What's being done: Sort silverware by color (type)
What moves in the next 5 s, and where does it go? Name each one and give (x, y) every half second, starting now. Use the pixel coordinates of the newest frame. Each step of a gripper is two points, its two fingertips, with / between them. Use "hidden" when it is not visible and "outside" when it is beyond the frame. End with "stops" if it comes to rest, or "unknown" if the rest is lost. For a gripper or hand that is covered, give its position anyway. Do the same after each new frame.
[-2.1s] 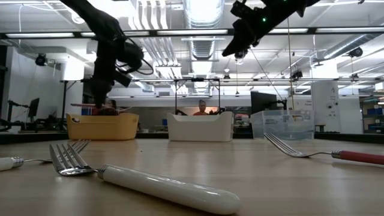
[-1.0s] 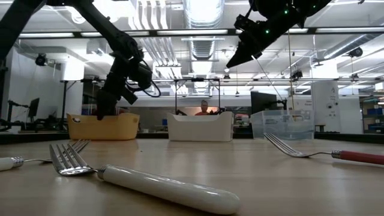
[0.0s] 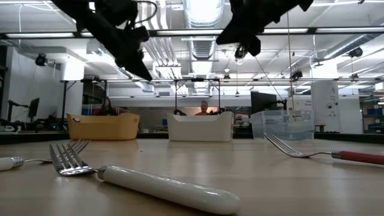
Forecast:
red-handled fork: (334, 154) (334, 154) (334, 154) (334, 154) (334, 154) (333, 154) (318, 142) (258, 82) (198, 22) (190, 27) (180, 30)
robot's left gripper: (150, 80)/(151, 80) (153, 76)/(154, 75) (163, 55)/(163, 53) (162, 52)/(162, 50) (162, 49)/(162, 46) (162, 46)/(162, 43) (158, 36)/(158, 32) (158, 32)/(158, 28) (165, 23)/(165, 19) (174, 32)/(179, 29) (181, 50)/(185, 50)
robot's right gripper: (216, 42)/(216, 42) (221, 32)/(221, 33) (283, 89)/(283, 90) (310, 112)/(311, 118) (323, 138)/(324, 139) (335, 161)/(337, 158) (325, 172)/(325, 172) (235, 50)/(236, 51) (195, 4)/(196, 5) (195, 13)/(196, 14) (186, 16)/(186, 16)

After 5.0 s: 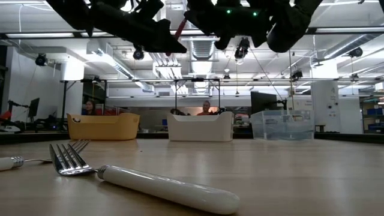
red-handled fork: (180, 30) (178, 34) (174, 36) (168, 47) (169, 53) (169, 54) (169, 54) (169, 58) (170, 66) (168, 79) (164, 90)
robot's left gripper: (181, 50)/(185, 50) (178, 59)/(178, 59) (167, 59)/(167, 59) (150, 73)/(150, 73) (151, 78)/(151, 78) (151, 78)/(151, 78) (151, 79)/(151, 78) (150, 80)/(151, 79) (147, 79)/(149, 80) (139, 83)/(142, 86) (139, 82)/(143, 86)
robot's right gripper: (186, 16)/(186, 16) (184, 32)/(186, 33) (180, 46)/(187, 50) (192, 38)/(195, 41) (189, 35)/(191, 38) (185, 44)/(185, 45) (185, 45)/(185, 45) (186, 47)/(187, 48) (194, 58)/(194, 58) (194, 75)/(194, 75) (189, 90)/(189, 90)

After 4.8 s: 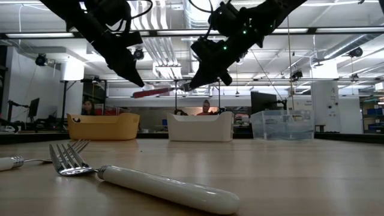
red-handled fork: (164, 91) (162, 90) (160, 89) (158, 91) (156, 92) (126, 95) (95, 97) (94, 105) (96, 110) hidden hidden
robot's left gripper: (140, 82)/(143, 86) (144, 79)/(148, 81) (167, 84)/(171, 88) (167, 92)/(168, 96) (162, 97)/(163, 97) (135, 99)/(135, 99) (105, 105)/(105, 105) (101, 116)/(101, 116) (102, 122)/(103, 123) (102, 122)/(102, 122) (100, 115)/(101, 115)
robot's right gripper: (191, 86)/(191, 86) (187, 87)/(187, 88) (185, 87)/(185, 87) (185, 87)/(185, 87) (184, 84)/(185, 85) (189, 77)/(195, 82) (192, 76)/(197, 81) stops

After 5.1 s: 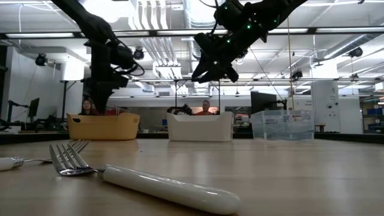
robot's left gripper: (99, 112)/(101, 113) (96, 107)/(98, 107) (112, 93)/(111, 89) (91, 84)/(87, 80) (90, 85)/(86, 80) (99, 65)/(94, 59) (83, 35)/(78, 29) (93, 42)/(90, 40) (98, 37)/(96, 35) (100, 45)/(98, 43) (101, 46)/(99, 44)
robot's right gripper: (193, 78)/(198, 82) (194, 80)/(199, 85) (192, 79)/(198, 84) (192, 79)/(197, 84) (188, 76)/(194, 81) (171, 40)/(176, 49) (168, 20)/(173, 31) (177, 23)/(183, 35) (173, 21)/(180, 36) (169, 39)/(178, 56) (106, 14)/(120, 39)

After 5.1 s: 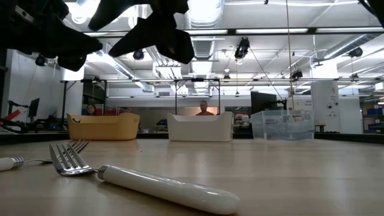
white-handled fork: (144, 181) (144, 181) (144, 181) (146, 180) (125, 175) (174, 162) (219, 153) (227, 157) (225, 157) (216, 155) (210, 155)
robot's left gripper: (101, 46)/(99, 44) (101, 47)/(99, 46) (101, 48)/(99, 46) (101, 53)/(99, 51) (101, 56)/(99, 54) (101, 56)/(100, 54) (102, 56)/(100, 54) (101, 56)/(100, 54) (102, 59)/(100, 57) (102, 61)/(100, 59) (102, 64)/(100, 62)
robot's right gripper: (96, 19)/(113, 44) (89, 82)/(113, 95) (112, 104)/(137, 108) (111, 170)/(135, 159) (116, 183)/(123, 180) (167, 127)/(168, 126) (182, 67)/(182, 67) (195, 74)/(195, 74) (211, 130)/(215, 131) (196, 149)/(202, 150) (204, 140)/(207, 139)

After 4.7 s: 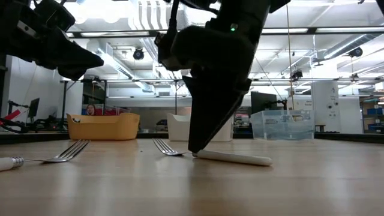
white-handled fork: (212, 155) (208, 155) (206, 154) (207, 152) (208, 151) (208, 151) (208, 151) (208, 151) (204, 151) (213, 150) (221, 150)
robot's left gripper: (102, 63)/(100, 61) (102, 62)/(100, 60) (102, 62)/(100, 60) (102, 62)/(101, 60) (106, 48)/(104, 46) (106, 47)/(105, 45) (110, 49)/(108, 47) stops
robot's right gripper: (194, 149)/(199, 148) (203, 143)/(207, 142) (191, 162)/(194, 160) (195, 152)/(195, 151) (196, 93)/(196, 93) (190, 97)/(190, 97) (206, 122)/(205, 123) (203, 154)/(202, 152) (194, 178)/(194, 177) (197, 153)/(197, 152) (199, 116)/(199, 116)

